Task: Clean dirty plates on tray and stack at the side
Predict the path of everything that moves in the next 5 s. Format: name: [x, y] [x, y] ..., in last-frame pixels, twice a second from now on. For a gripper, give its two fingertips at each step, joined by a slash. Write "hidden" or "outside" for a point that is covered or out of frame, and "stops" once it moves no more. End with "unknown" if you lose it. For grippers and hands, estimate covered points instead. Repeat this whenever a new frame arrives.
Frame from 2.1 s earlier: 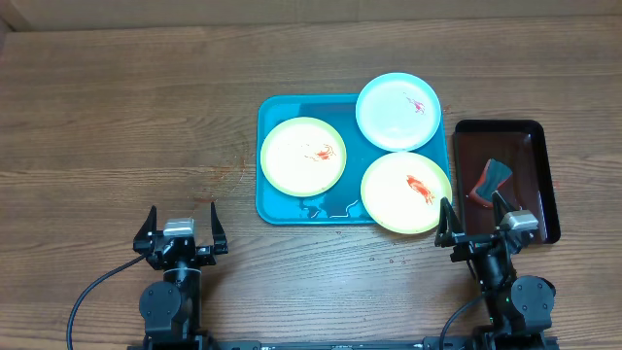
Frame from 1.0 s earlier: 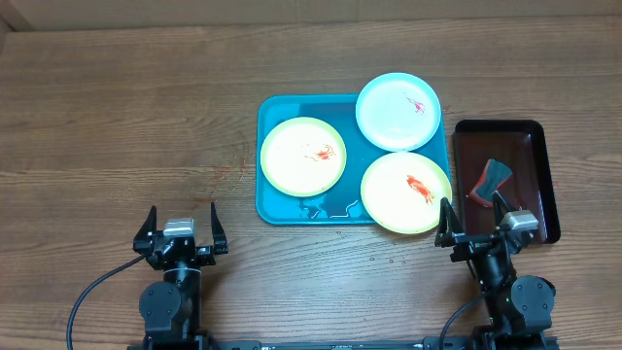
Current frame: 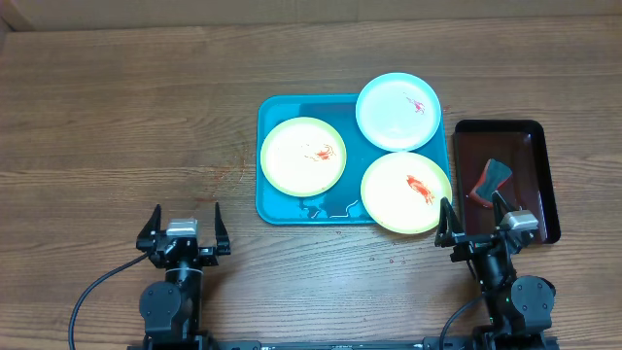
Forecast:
robot's left gripper: [162, 207]/[216, 205] [159, 202]/[216, 203] [161, 163]/[218, 165] [201, 153]/[246, 151] [233, 181]/[267, 166] [255, 179]/[272, 168] [263, 180]/[275, 173] [264, 173]/[271, 169] [265, 170]/[272, 166] [271, 166]/[271, 166] [270, 168]/[270, 168]
robot's right gripper: [445, 198]/[492, 194] [451, 197]/[501, 193] [465, 166]/[522, 167] [450, 134]/[505, 142] [497, 142]/[539, 167] [509, 147]/[545, 174] [509, 148]/[545, 174] [510, 149]/[544, 173] [502, 156]/[536, 179] [504, 156]/[534, 175] [496, 163]/[517, 178]

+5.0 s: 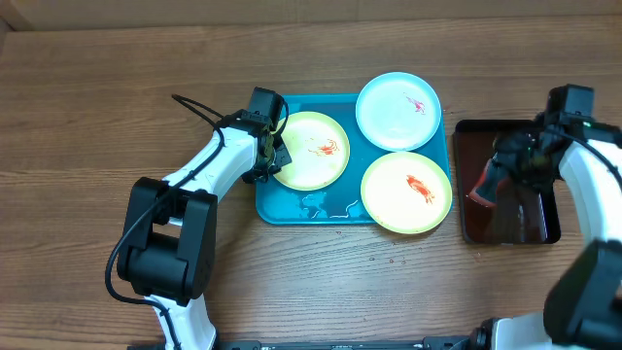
yellow plate: [307, 151] [307, 151] [307, 151] [307, 151] [307, 151] [307, 151] [310, 154] [315, 158] stops
red and green sponge: [491, 183] [491, 183] [487, 188] [483, 193] [481, 194] [495, 176] [492, 178] [438, 144] [381, 135] [343, 155] [326, 157]
robot's right gripper: [496, 163]/[517, 178] [497, 180]/[506, 186] [488, 183]/[498, 188] [482, 187]/[494, 193] [486, 196]/[487, 196] [498, 175]/[498, 175] [495, 178]/[495, 178] [460, 135]/[460, 135] [356, 155]/[356, 155] [339, 162]/[339, 162] [328, 158]/[328, 158]

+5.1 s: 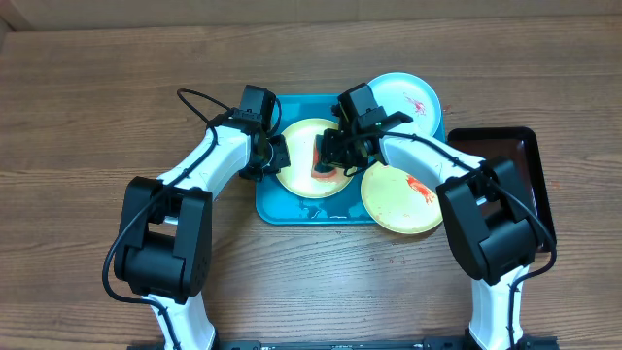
red and green sponge: [324, 157] [331, 155] [337, 154] [341, 154] [333, 157] [324, 154] [327, 157] [323, 163] [345, 134] [366, 105] [389, 94]
robot's right gripper: [324, 159]/[324, 159] [348, 158]/[348, 158] [319, 148]/[319, 148] [332, 172]/[332, 172] [333, 149]/[333, 149] [336, 174]/[336, 174] [320, 149]/[320, 149] [339, 173]/[339, 173] [331, 152]/[331, 152] [370, 101]/[370, 101] [400, 96]/[400, 96]

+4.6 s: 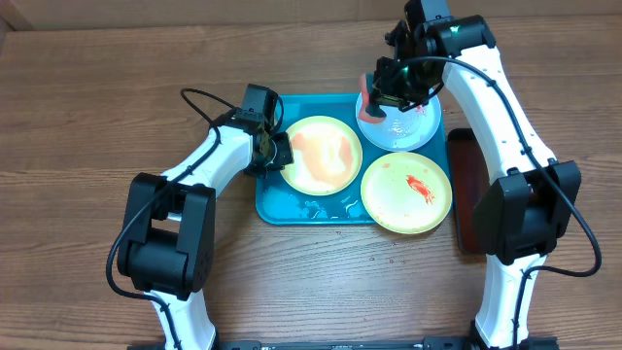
yellow plate: [320, 156] [310, 149] [300, 142] [288, 128] [276, 109] [272, 96] [287, 101] [307, 124] [300, 151] [267, 159] [235, 167]
red and green sponge: [370, 99] [393, 93] [416, 87] [426, 85] [426, 85] [426, 86] [427, 86] [427, 87] [427, 87] [429, 90] [430, 92]
robot's left gripper: [281, 162]/[281, 162] [267, 148]/[267, 148] [261, 123]/[261, 123] [242, 118]/[242, 118] [242, 111]/[242, 111] [251, 106]/[251, 106] [251, 104]/[251, 104] [282, 134]/[282, 134] [252, 145]/[253, 145] [204, 156]/[205, 156] [188, 185]/[188, 185]
robot's right gripper: [375, 102]/[375, 102] [410, 91]/[411, 91] [431, 88]/[431, 88] [431, 87]/[431, 87] [431, 88]/[431, 88] [431, 89]/[431, 89] [432, 89]/[432, 89] [432, 90]/[432, 90] [432, 90]/[432, 90] [432, 90]/[432, 90] [435, 95]/[435, 95]

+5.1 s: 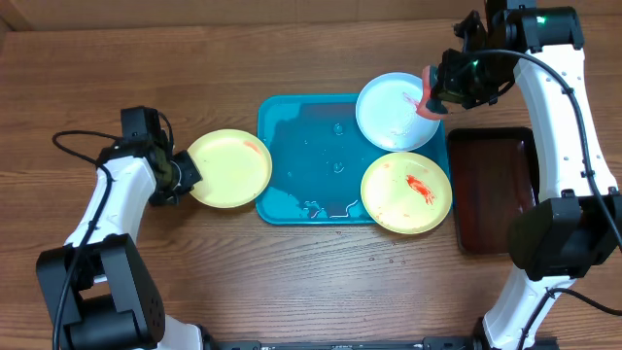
yellow plate: [228, 168] [218, 166] [207, 164] [200, 163] stops
light blue plate: [398, 112] [398, 112] [398, 112] [398, 112] [398, 112] [398, 112] [364, 121] [330, 129] [318, 144] stops
red and green sponge: [431, 92] [431, 93] [431, 93] [431, 93] [432, 93] [433, 93] [426, 92] [418, 90] [366, 118] [348, 142] [331, 141]
robot's left gripper: [188, 185]/[188, 185] [162, 183]/[162, 183] [157, 195]/[175, 182] [234, 107]/[265, 100] [326, 105]/[350, 99] [357, 125]/[369, 122] [358, 121]/[358, 121] [293, 124]/[293, 124] [278, 147]/[278, 147] [278, 152]/[278, 152] [279, 153]/[279, 153]
robot's right gripper: [436, 96]/[436, 96] [436, 97]/[436, 97] [436, 97]/[436, 97] [436, 94]/[436, 94] [439, 96]/[439, 96] [439, 96]/[439, 96] [441, 97]/[441, 97] [430, 92]/[430, 92] [363, 122]/[363, 122] [348, 146]/[348, 146] [329, 139]/[329, 139]

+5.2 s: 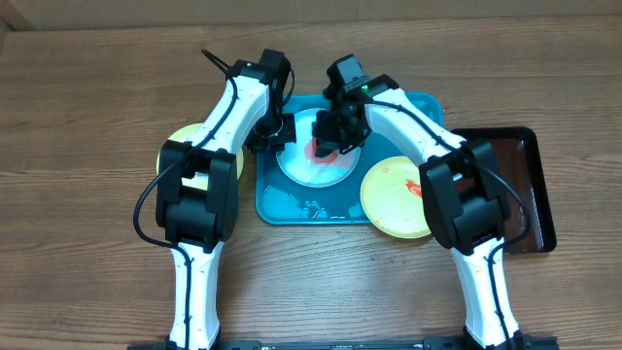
light blue plate: [318, 148] [322, 148] [324, 149] [324, 150] [324, 149] [325, 149] [326, 148] [328, 148] [331, 146] [308, 132] [288, 88]
red and green sponge: [324, 139] [344, 134] [332, 148] [339, 151] [330, 142] [333, 150] [349, 147] [357, 131] [413, 82] stops
robot's left gripper: [279, 153]/[279, 153] [283, 155]/[284, 155] [284, 155]/[284, 155] [284, 155]/[284, 155] [285, 155]/[285, 155] [285, 155]/[285, 155] [287, 155]/[287, 155] [287, 152]/[289, 152] [293, 149]/[294, 149] [265, 125]/[265, 125] [243, 89]/[243, 89]
robot's right gripper: [323, 148]/[323, 148] [356, 142]/[356, 142] [329, 143]/[329, 143] [347, 166]/[347, 166] [335, 132]/[335, 132] [326, 169]/[326, 169] [346, 136]/[346, 136] [361, 131]/[361, 131] [417, 84]/[417, 84] stops

